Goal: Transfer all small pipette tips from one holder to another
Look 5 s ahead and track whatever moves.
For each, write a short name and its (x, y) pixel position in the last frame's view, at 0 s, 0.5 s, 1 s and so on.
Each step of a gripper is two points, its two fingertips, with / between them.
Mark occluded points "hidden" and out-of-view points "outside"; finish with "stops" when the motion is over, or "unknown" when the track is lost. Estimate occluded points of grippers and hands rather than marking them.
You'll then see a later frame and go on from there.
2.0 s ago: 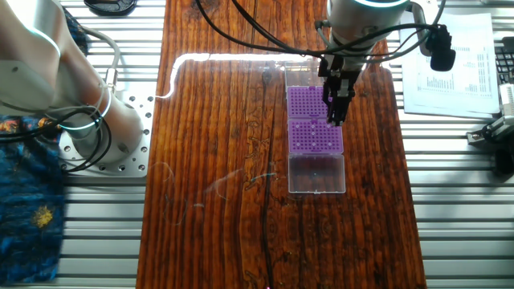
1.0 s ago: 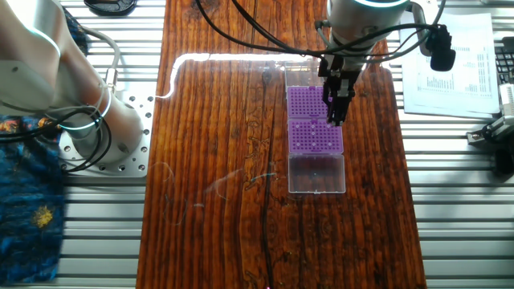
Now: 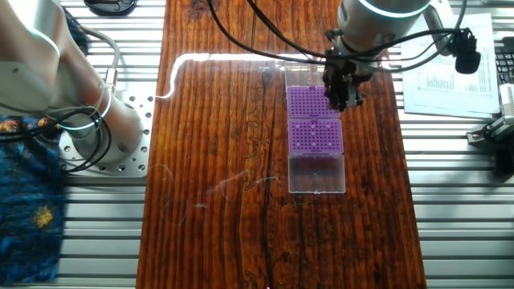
gripper: (328, 95)/(331, 106) (329, 101)/(329, 101) (330, 102)/(330, 102) (325, 105)/(325, 105) (319, 108)/(319, 108) (311, 110)/(311, 110) (310, 110)/(310, 110) (303, 116)/(303, 116) (302, 120)/(302, 120) (302, 123)/(302, 123) (300, 124)/(300, 124)

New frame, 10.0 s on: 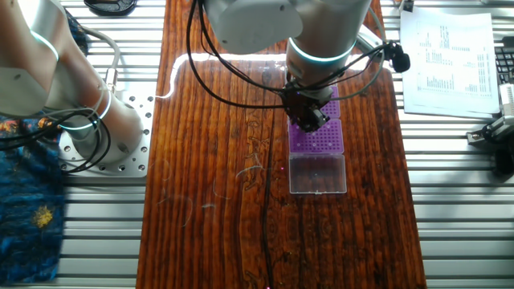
small clear pipette tip: (297, 127) (297, 127) (297, 124) (297, 120) (297, 112) (298, 98) (298, 95) (299, 94) (298, 93) (297, 88) (294, 88)
gripper: (296, 125)/(301, 130) (298, 127)/(299, 128) (298, 126)/(299, 126) (299, 122)/(300, 122) (299, 114)/(299, 114) (299, 97)/(300, 98) (299, 94)/(300, 95) (300, 95)/(300, 95) (299, 92)/(300, 93) (299, 88)/(300, 88) (295, 86)/(296, 87)

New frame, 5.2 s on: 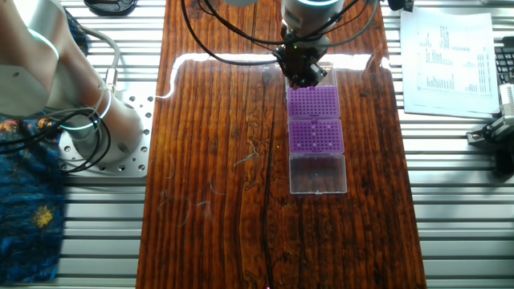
gripper: (294, 87)/(295, 87) (294, 87)/(295, 87) (294, 88)/(295, 88) (293, 88)/(294, 89) (292, 88)/(293, 89) (291, 89)/(292, 89) (290, 90)/(290, 90) (287, 88)/(293, 92) (298, 87)/(305, 92) (312, 100)/(319, 104) (312, 105)/(319, 109)

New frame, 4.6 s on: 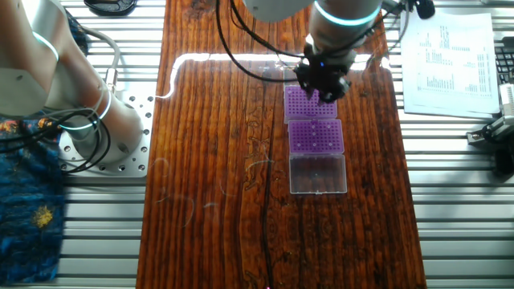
gripper: (312, 102)/(319, 106) (312, 105)/(319, 109) (314, 111)/(319, 115) (317, 123)/(317, 123) (316, 130)/(322, 132) (313, 130)/(321, 133) (313, 133)/(321, 135) (313, 133)/(321, 136) (312, 133)/(319, 136) stops

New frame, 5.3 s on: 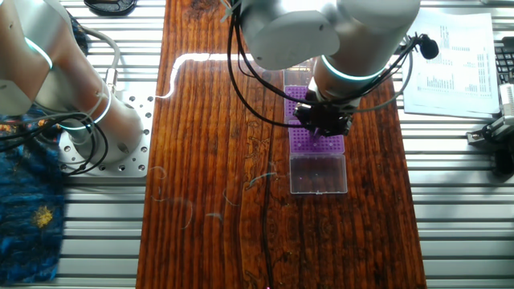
small clear pipette tip: (315, 134) (316, 132) (317, 127) (321, 118) (318, 102) (316, 94) (313, 91) stops
gripper: (315, 135)/(316, 136) (315, 133)/(316, 133) (317, 128)/(318, 129) (319, 120)/(320, 121) (317, 102)/(318, 102) (313, 93)/(314, 94) (312, 92)/(312, 92) stops

